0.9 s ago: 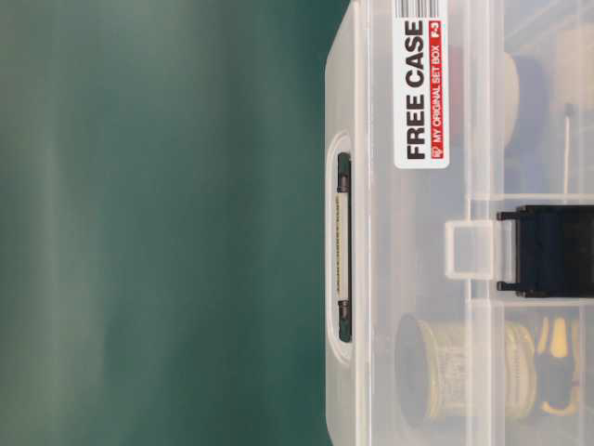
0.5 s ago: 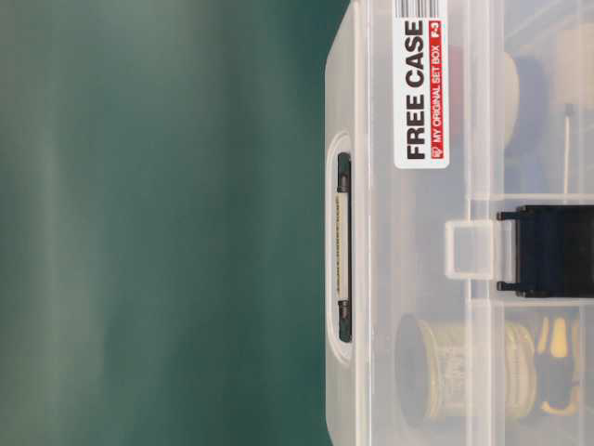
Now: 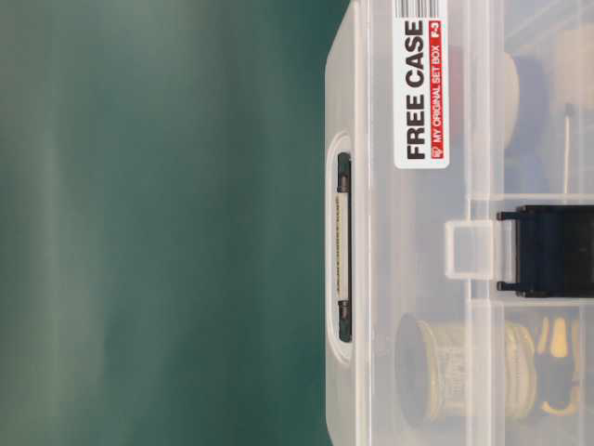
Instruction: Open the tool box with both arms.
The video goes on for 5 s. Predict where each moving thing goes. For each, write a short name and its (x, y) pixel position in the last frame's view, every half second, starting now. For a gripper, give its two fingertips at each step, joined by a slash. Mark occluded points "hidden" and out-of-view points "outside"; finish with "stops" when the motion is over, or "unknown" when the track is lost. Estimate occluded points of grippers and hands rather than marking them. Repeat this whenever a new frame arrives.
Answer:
translucent tool box lid: (404, 237) (404, 237) (403, 238) (399, 239) (372, 238) (326, 238) (305, 239) (292, 239) (289, 241) (292, 242) (311, 242)
left gripper: outside outside outside outside outside outside outside outside outside (274, 434)/(102, 444) (289, 422)/(116, 444)
right gripper: outside outside outside (342, 9)/(166, 0) (321, 7)/(144, 0) outside (249, 9)/(74, 0) (256, 20)/(80, 0) (261, 36)/(85, 0) (267, 48)/(90, 0) (287, 62)/(109, 1)

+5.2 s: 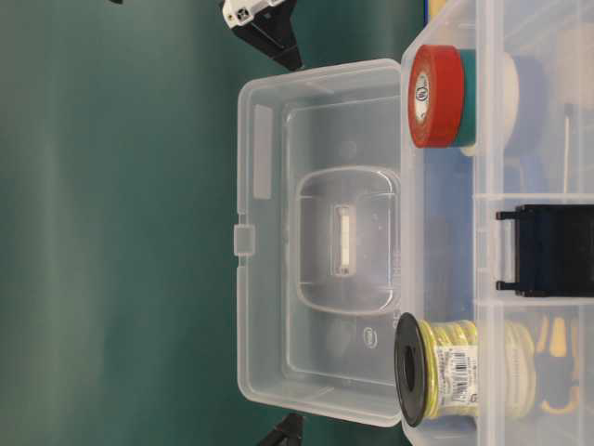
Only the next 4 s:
right gripper: (298, 68)/(119, 2) (301, 66)/(123, 3) (297, 38)/(121, 0) (299, 20)/(123, 0) outside outside outside outside outside

